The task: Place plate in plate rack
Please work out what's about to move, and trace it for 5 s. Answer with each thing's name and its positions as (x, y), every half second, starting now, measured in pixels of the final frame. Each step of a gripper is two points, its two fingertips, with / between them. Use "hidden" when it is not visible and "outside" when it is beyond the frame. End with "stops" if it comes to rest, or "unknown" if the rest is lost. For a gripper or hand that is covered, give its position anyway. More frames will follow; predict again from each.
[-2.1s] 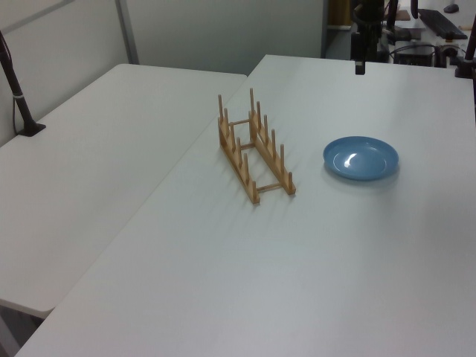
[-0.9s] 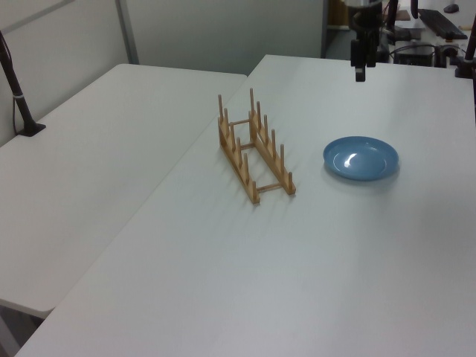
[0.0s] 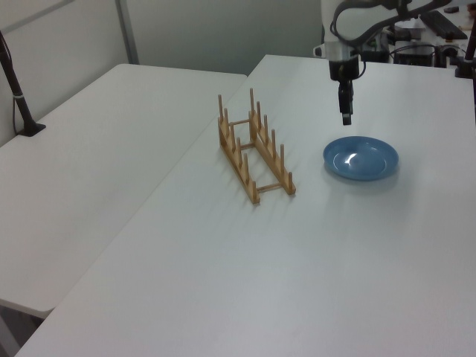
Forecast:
blue plate: (361, 158) (361, 158) (361, 158) (353, 157) (346, 142) (329, 98) (299, 69) (271, 74) (263, 91) (259, 110) (258, 127)
gripper: (349, 115)/(348, 125) (352, 126)/(352, 134) (353, 136)/(354, 143) (352, 140)/(352, 141) (344, 124)/(344, 124) (335, 72)/(336, 73) (307, 38)/(307, 39) (285, 39)/(285, 40) (276, 56)/(275, 57) (269, 75)/(269, 77) (267, 86)/(267, 90)

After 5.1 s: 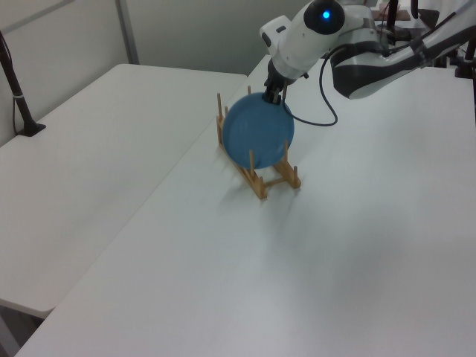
blue plate: (258, 131) (264, 136) (268, 143) (271, 150) (271, 150) (271, 150) (267, 145) (261, 138) (258, 134) stops
gripper: (267, 87)/(265, 97) (275, 101)/(263, 127) (316, 129)/(304, 149) (326, 113)/(312, 130) (330, 122)/(317, 138) (320, 151)/(299, 166) (301, 151)/(272, 161) (290, 125)/(261, 131) (288, 106)/(258, 109) (291, 107)/(263, 113) (326, 104)/(307, 119)

